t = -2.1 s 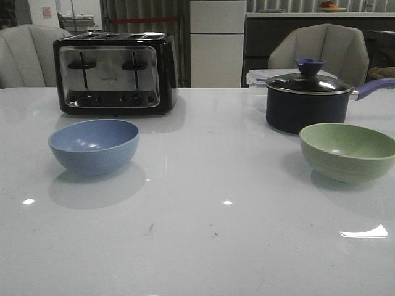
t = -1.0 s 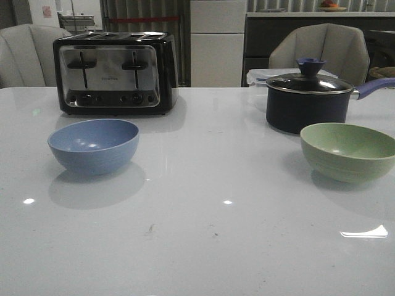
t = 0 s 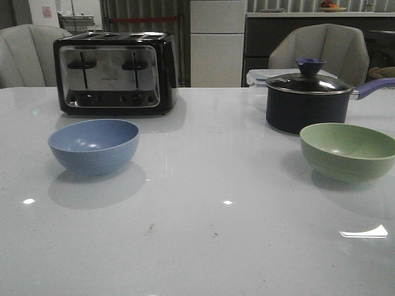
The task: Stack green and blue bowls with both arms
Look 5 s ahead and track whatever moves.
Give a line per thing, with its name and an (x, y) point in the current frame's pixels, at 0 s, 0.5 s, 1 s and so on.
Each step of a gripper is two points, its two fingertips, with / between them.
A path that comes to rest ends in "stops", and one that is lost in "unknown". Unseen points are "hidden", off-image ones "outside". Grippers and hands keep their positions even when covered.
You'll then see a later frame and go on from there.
green bowl: (349, 152) (349, 152) (349, 152) (349, 152) (343, 148) (273, 150) (206, 160) (201, 177) (203, 184) (204, 188) (204, 188)
robot's right gripper: outside outside outside (383, 145)/outside (381, 154)/outside (339, 125)/(351, 126) (235, 150)/(246, 148) (229, 172)/(247, 168) (250, 84)/(272, 81) (373, 68)/outside outside

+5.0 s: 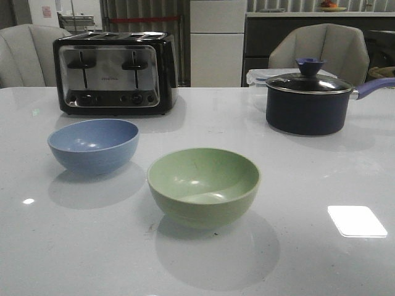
blue bowl: (94, 147) (94, 147) (94, 147) (92, 145) (124, 143) (183, 142) (209, 161) (205, 166) stops
robot's left gripper: outside (4, 114)/(38, 113) (48, 146)/(76, 145) (60, 150)/(70, 150) (63, 91)/(71, 91) (169, 99)/(177, 100) (174, 149)/(181, 151) (163, 147)/(189, 154) (107, 55)/(138, 60) outside outside

